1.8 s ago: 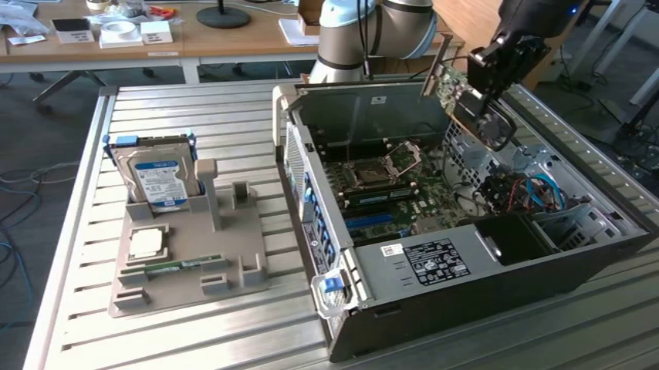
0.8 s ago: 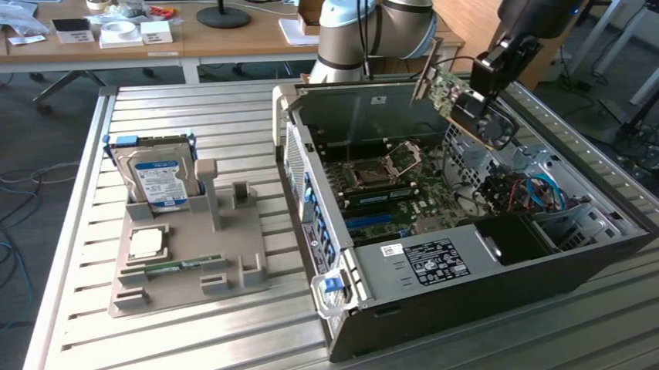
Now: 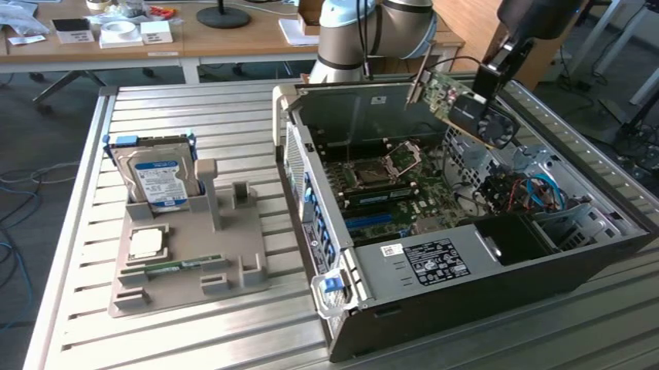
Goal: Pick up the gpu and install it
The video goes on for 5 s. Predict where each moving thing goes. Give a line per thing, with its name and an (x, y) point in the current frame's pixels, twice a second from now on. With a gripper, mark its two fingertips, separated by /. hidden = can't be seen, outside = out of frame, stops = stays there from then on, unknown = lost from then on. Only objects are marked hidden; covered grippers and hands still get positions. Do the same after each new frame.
green graphics card with black cooler: (466, 107) (465, 108) (463, 110) (461, 111) (460, 112) (459, 113) (458, 114) stops

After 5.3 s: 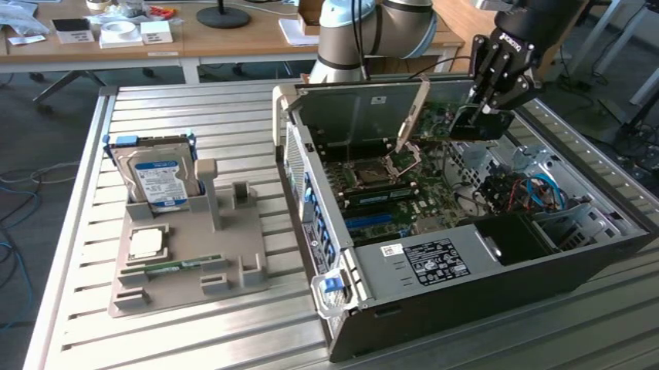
green graphics card with black cooler: (456, 119) (456, 120) (456, 121) (455, 121) (455, 122) (454, 123) (452, 123) (452, 123) (450, 126) stops

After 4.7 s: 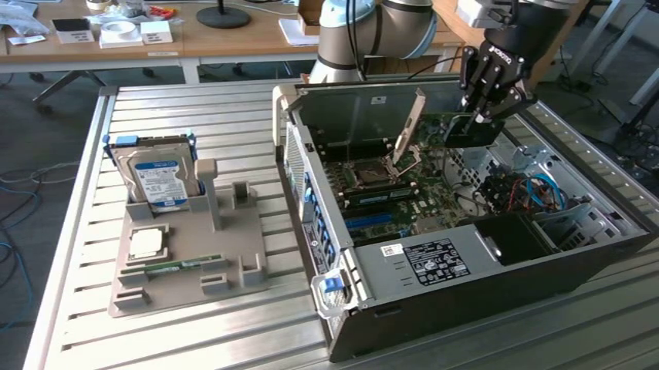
green graphics card with black cooler: (449, 129) (447, 130) (446, 131) (444, 133) (443, 133) (442, 134) (441, 134) (440, 134) (438, 134) stops
gripper: (464, 123)/(470, 130) (462, 123)/(468, 130) (461, 124)/(466, 131) (460, 125)/(465, 132) (459, 125)/(465, 133) (458, 126)/(464, 134) (457, 126)/(462, 134) (456, 126)/(462, 134) (455, 127)/(460, 134) (451, 127)/(457, 134) (450, 129)/(455, 136)

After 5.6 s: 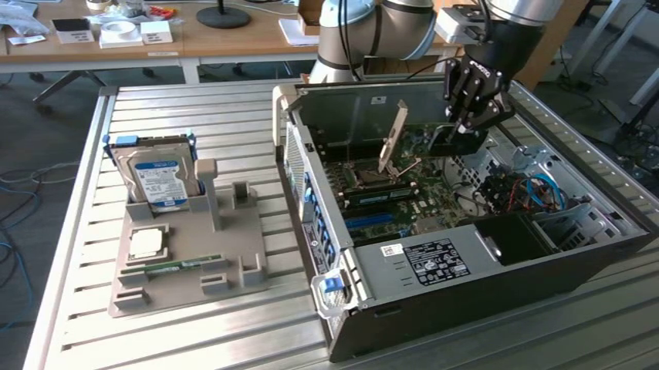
green graphics card with black cooler: (432, 139) (432, 140) (432, 141) (432, 142) (431, 144) (431, 145) (430, 148) (428, 151) stops
gripper: (448, 132)/(454, 140) (448, 134)/(453, 141) (447, 134)/(453, 141) (446, 136)/(452, 143) (446, 137)/(451, 145) (446, 138)/(451, 146) (444, 141)/(449, 149) (443, 145)/(448, 152) (443, 145)/(448, 153) stops

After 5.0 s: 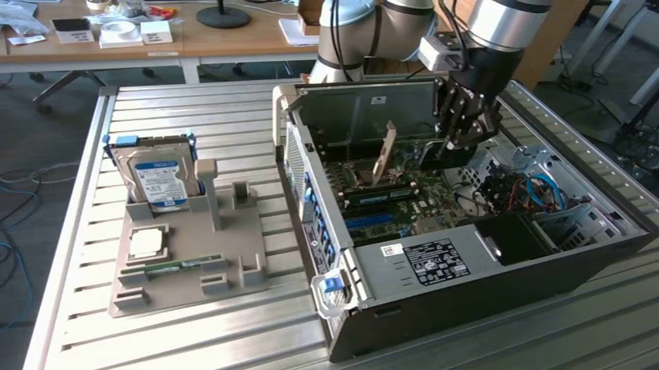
green graphics card with black cooler: (424, 154) (420, 157) (417, 161) (416, 164) (413, 168) (410, 172) (407, 175) (404, 179) (402, 181) (399, 184) (396, 186)
gripper: (438, 147)/(443, 155) (434, 150)/(439, 157) (432, 153)/(437, 161) (431, 157)/(436, 164) (429, 161)/(434, 169) (426, 163)/(431, 171) (422, 167)/(427, 174) (420, 169)/(425, 177) (418, 172)/(423, 180) (414, 175)/(419, 183) (411, 177)/(416, 184)

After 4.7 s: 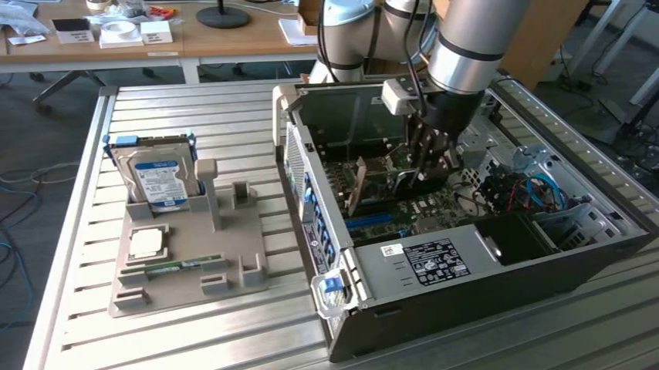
green graphics card with black cooler: (397, 185) (395, 187) (393, 189) (391, 190) (388, 191) (386, 194) (384, 196) (383, 197) (382, 198) stops
gripper: (412, 176)/(417, 184) (410, 177)/(415, 185) (406, 181)/(411, 189) (404, 182)/(409, 190) (402, 183)/(406, 191) (397, 185)/(401, 193) (395, 187)/(399, 194) (394, 188)/(399, 196) (393, 189)/(397, 197) stops

